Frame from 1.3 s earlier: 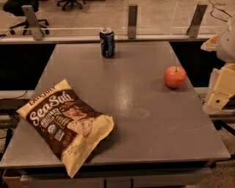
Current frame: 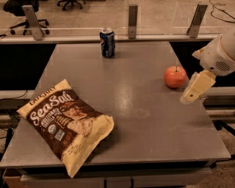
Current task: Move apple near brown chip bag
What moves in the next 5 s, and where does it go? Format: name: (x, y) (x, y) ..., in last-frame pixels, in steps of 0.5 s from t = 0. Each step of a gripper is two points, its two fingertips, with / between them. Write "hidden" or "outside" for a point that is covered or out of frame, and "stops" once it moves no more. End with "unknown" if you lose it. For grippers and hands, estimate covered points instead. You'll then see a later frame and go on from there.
red apple: (175, 77) (175, 77) (175, 77) (175, 77) (174, 76) (174, 69) (176, 61) (164, 70) (153, 82) (142, 95) (134, 107)
robot gripper: (184, 102)/(193, 55) (177, 99)/(190, 56) (171, 95)/(185, 60) (167, 89)/(177, 66) (166, 85)/(171, 69) (166, 79)/(171, 62) (167, 72)/(172, 54) (156, 82)/(160, 63) (147, 95)/(148, 74) (138, 109)/(137, 86) (131, 123)/(128, 97)

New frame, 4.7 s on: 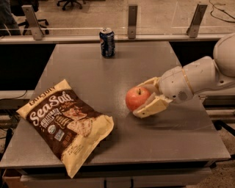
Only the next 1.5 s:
red apple: (138, 100) (131, 110) (125, 118) (126, 119)
robot gripper: (135, 114)/(133, 90) (130, 126)/(125, 99) (125, 135)/(118, 106) (133, 143)/(121, 99)

